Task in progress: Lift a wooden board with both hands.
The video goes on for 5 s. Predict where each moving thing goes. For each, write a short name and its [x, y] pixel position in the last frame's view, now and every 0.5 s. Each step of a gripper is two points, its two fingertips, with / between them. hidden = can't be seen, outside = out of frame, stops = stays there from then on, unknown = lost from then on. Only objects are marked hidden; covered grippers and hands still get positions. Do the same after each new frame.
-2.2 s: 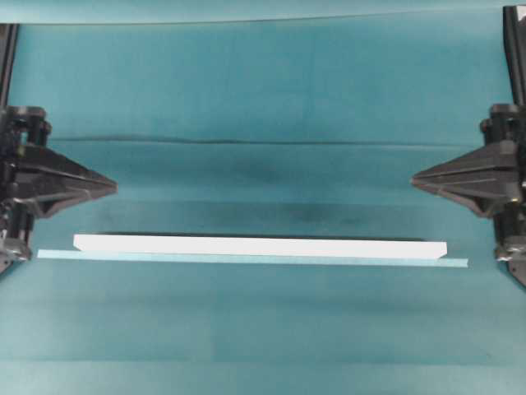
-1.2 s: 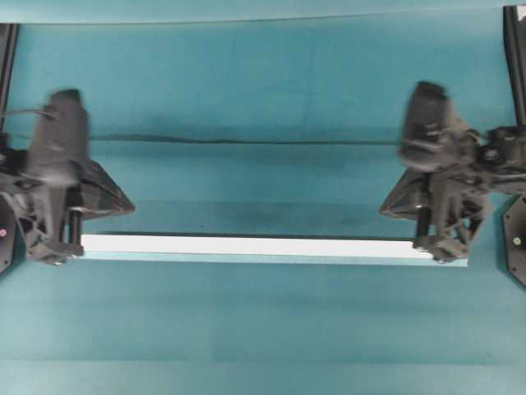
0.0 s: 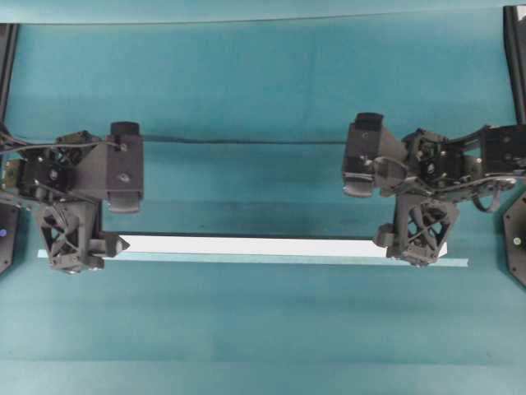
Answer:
long white wooden board: [260, 247] [260, 247] [260, 247] [260, 247] [260, 247] [260, 247] [260, 247] [259, 245] [256, 239] [256, 224] [256, 209]
robot's left gripper: [132, 189]/[132, 250] [143, 199]/[144, 256] [163, 211]/[165, 265] [164, 219]/[165, 271] [165, 221]/[166, 273] [165, 228]/[165, 265] [165, 241]/[165, 251] [165, 241]/[165, 251] [161, 232]/[161, 242] [156, 215]/[156, 226] [144, 200]/[144, 213]
robot's right gripper: [373, 246]/[382, 190] [368, 255]/[376, 200] [355, 271]/[360, 218] [353, 276]/[358, 224] [351, 277]/[356, 226] [352, 268]/[356, 232] [352, 257]/[353, 244] [351, 257]/[353, 244] [352, 249]/[353, 235] [361, 233]/[363, 218] [365, 219]/[367, 202]

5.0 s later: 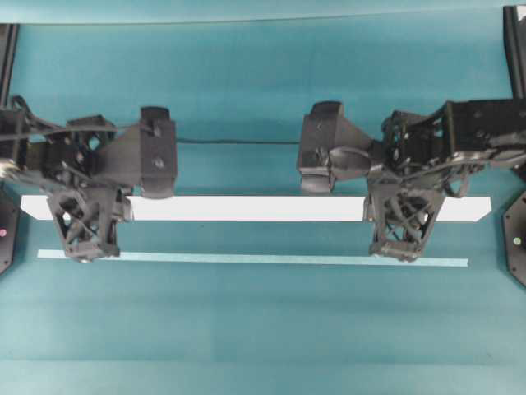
long white wooden board: [256, 208] [258, 192] [259, 174] [259, 159] [260, 151] [262, 148] [264, 148] [264, 166] [260, 193] [259, 208] [260, 218]
robot's left gripper: [144, 200]/[144, 212] [139, 181]/[140, 194] [131, 160]/[132, 174] [123, 142]/[124, 158] [117, 137]/[118, 153] [121, 132]/[122, 148] [124, 132]/[125, 148] [130, 151]/[130, 166] [142, 183]/[142, 196] [148, 198]/[149, 210] [157, 211]/[158, 222]
robot's right gripper: [366, 218]/[368, 202] [376, 201]/[378, 184] [390, 183]/[392, 164] [395, 172]/[398, 152] [393, 162]/[396, 141] [394, 161]/[396, 141] [393, 160]/[396, 139] [389, 180]/[392, 161] [371, 201]/[373, 184] [362, 217]/[364, 201] [357, 226]/[359, 211]

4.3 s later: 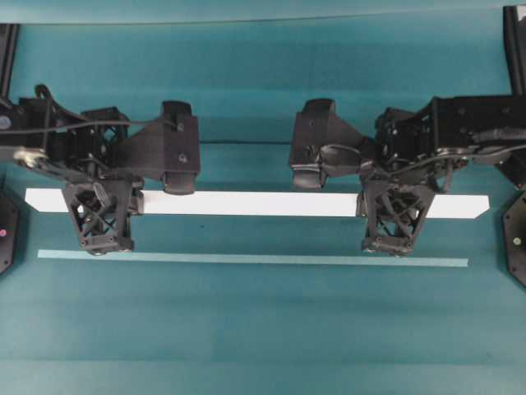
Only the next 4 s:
long white wooden board: [257, 203] [261, 214] [258, 224] [259, 237] [259, 241] [259, 244] stops
robot's left gripper: [145, 192]/[146, 204] [155, 205]/[156, 217] [156, 215]/[157, 226] [162, 225]/[164, 235] [166, 230]/[167, 240] [168, 234]/[169, 244] [169, 236]/[171, 246] [171, 237]/[171, 247] [171, 225]/[173, 253]
robot's right gripper: [364, 213]/[367, 197] [360, 222]/[361, 207] [351, 233]/[353, 218] [350, 250]/[351, 235] [347, 253]/[348, 239] [346, 255]/[347, 242] [347, 256]/[348, 242] [344, 256]/[345, 242] [342, 270]/[347, 232]

